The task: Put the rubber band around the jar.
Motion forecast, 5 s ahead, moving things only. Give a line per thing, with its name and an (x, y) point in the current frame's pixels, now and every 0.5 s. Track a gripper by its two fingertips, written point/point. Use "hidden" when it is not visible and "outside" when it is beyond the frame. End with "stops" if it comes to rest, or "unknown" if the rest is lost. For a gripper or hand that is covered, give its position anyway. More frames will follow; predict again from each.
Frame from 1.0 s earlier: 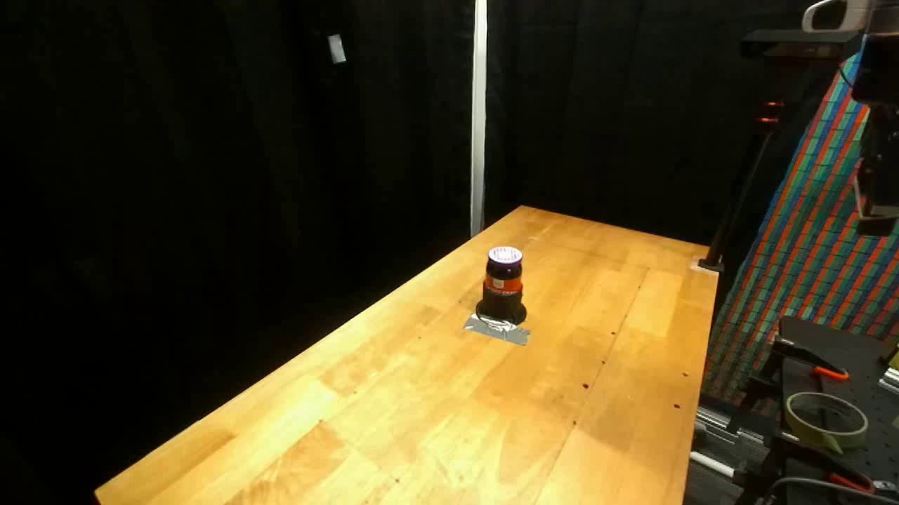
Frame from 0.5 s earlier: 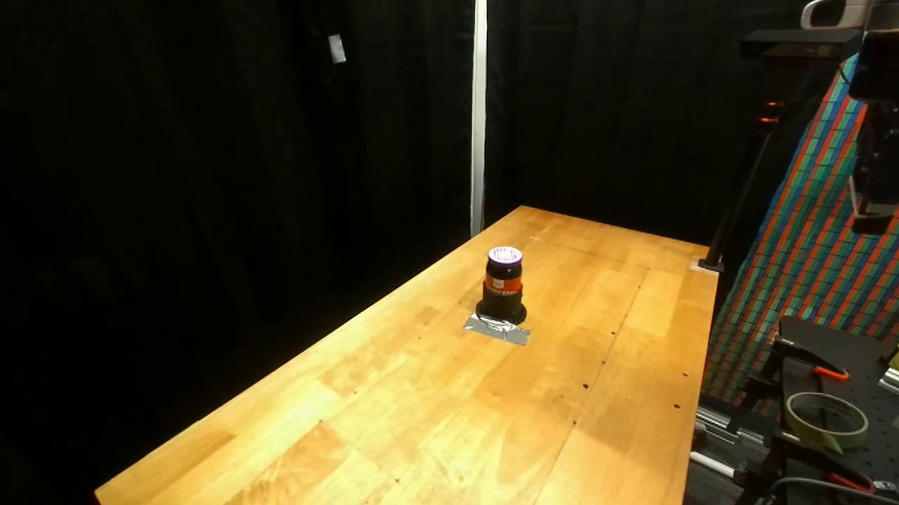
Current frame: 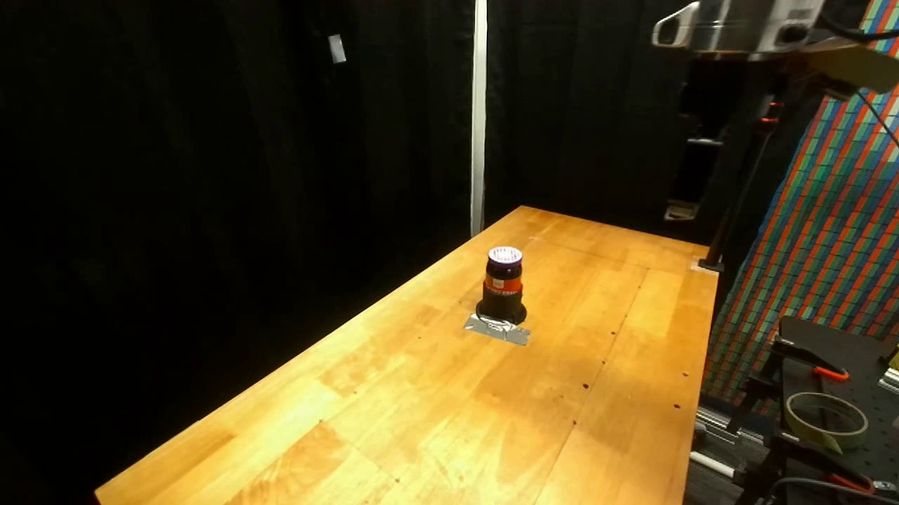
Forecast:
thin rubber band: (683, 209) (564, 229) (515, 238) (501, 238) (496, 250) (493, 256) (501, 261) (511, 262) (518, 272) (512, 273) (506, 268)
gripper: (687, 202)/(676, 230) (564, 220)/(539, 244) (528, 229)/(500, 249) (515, 231)/(486, 249) (510, 243)/(481, 261) (509, 250)/(478, 267) (517, 259)/(485, 276) (533, 262)/(501, 276) (545, 277)/(521, 288) (535, 289)/(528, 292) (528, 268)/(523, 269)

